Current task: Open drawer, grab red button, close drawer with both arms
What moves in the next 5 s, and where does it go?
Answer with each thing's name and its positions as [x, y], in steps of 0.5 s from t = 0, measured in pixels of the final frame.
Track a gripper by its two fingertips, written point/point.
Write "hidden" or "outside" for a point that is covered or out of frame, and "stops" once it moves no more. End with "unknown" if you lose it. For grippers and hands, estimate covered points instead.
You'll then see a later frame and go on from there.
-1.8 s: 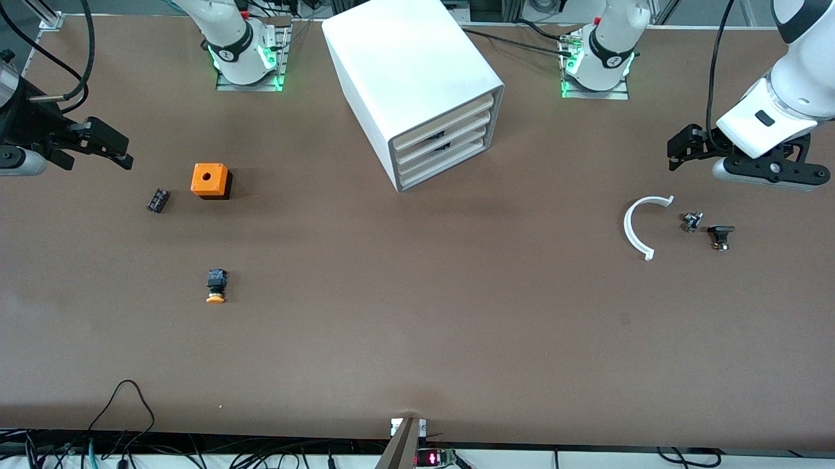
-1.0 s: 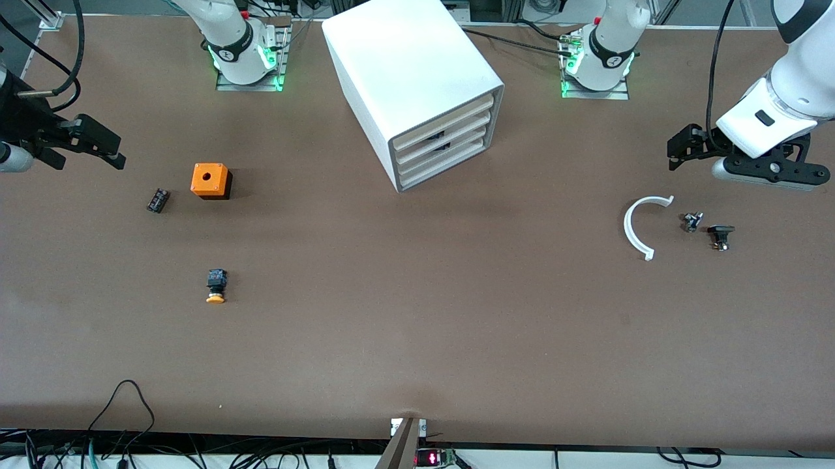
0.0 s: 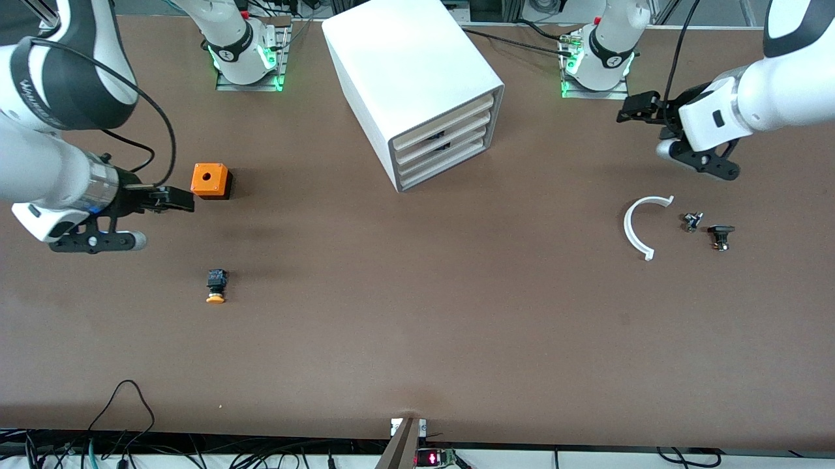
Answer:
white drawer: [424, 100] [424, 100] [424, 100] [424, 100] [424, 100] [424, 100] [424, 100] [428, 107] [440, 127] [452, 148] [459, 159]
red push button: [431, 133] [431, 133] [431, 133] [431, 133] [431, 133] [431, 133] [431, 133] [433, 138] [444, 158] [457, 178] [465, 190]
robot's left gripper: [618, 117]/[657, 134] [581, 117]/[595, 144] [541, 148]/[542, 174] [514, 143]/[512, 167] [485, 134]/[483, 152] [472, 127]/[471, 140] [454, 123]/[454, 128] [454, 126]/[454, 127] [470, 148]/[470, 149] [483, 166]/[483, 167] [494, 179]/[494, 181]
robot's right gripper: [145, 208]/[190, 207] [188, 222]/[232, 221] [232, 222]/[275, 218] [251, 221]/[295, 222] [283, 224]/[325, 234] [310, 223]/[348, 242] [335, 224]/[369, 249] [365, 207]/[396, 235] [393, 182]/[422, 212] [424, 169]/[450, 199] [444, 172]/[467, 202]

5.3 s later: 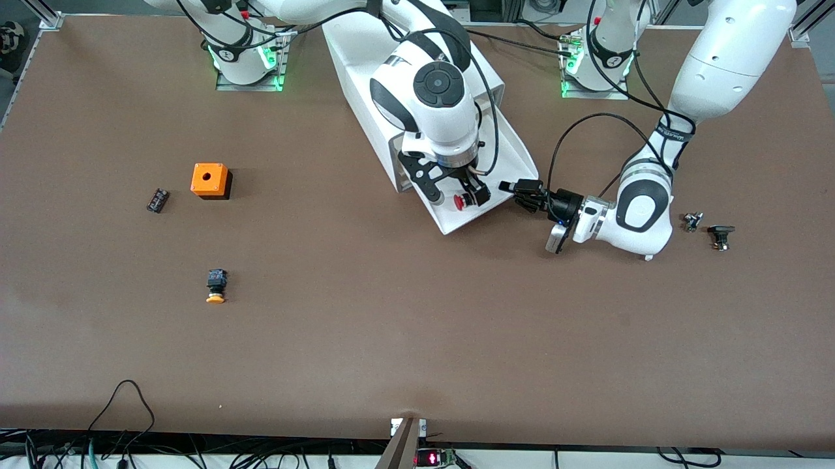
white drawer: [463, 165] [465, 168] [465, 168] [465, 168] [465, 168] [465, 168] [465, 168] [465, 168] [465, 168] [461, 163] [447, 141]
red push button: [470, 197] [471, 201] [471, 201] [469, 202] [454, 212] [408, 236] [340, 267] [301, 279] [276, 285] [262, 286] [265, 284]
robot's left gripper: [499, 185]/[499, 187] [505, 186]/[505, 195] [539, 192]/[539, 207] [573, 196]/[588, 211] [600, 205]/[633, 209] [597, 219]/[637, 216] [607, 233]/[649, 227] [543, 250]/[577, 234] [495, 236]/[524, 219] [479, 224]/[508, 206] [460, 197]/[491, 182]
robot's right gripper: [453, 171]/[476, 200] [466, 177]/[487, 205] [468, 185]/[488, 212] [475, 194]/[484, 206] [462, 202]/[471, 215] [414, 224]/[428, 235] [340, 252]/[357, 258] [290, 268]/[306, 269] [265, 276]/[280, 276] [253, 277]/[267, 276] [250, 277]/[269, 276]

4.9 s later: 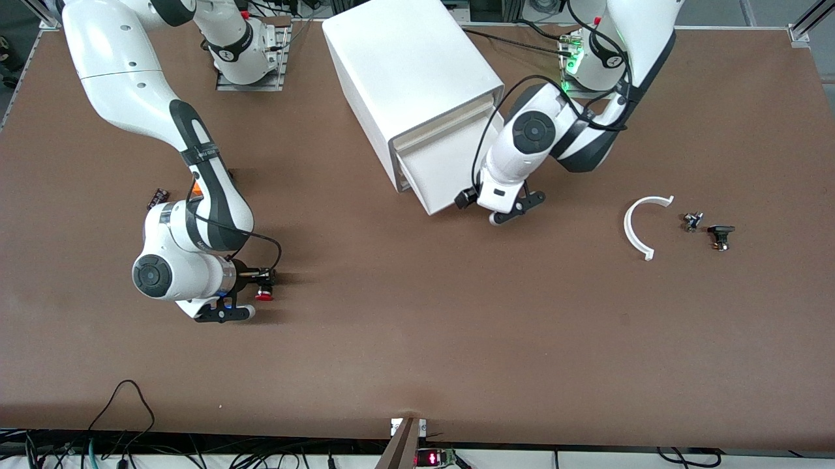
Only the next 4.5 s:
white drawer: [451, 147] [435, 120] [427, 107] [426, 104] stops
robot's left gripper: [464, 204]/[494, 189] [448, 179]/[479, 166] [439, 162]/[471, 151] [436, 154]/[468, 143] [440, 157]/[473, 146] [485, 178]/[524, 170] [571, 194]/[617, 199] [659, 187]/[710, 196] [674, 188]/[726, 193] [677, 163]/[730, 169]
robot's right gripper: [252, 277]/[268, 276] [224, 279]/[257, 278] [182, 268]/[220, 269] [125, 224]/[171, 224] [82, 204]/[135, 204] [73, 205]/[126, 207] [74, 192]/[126, 194] stops

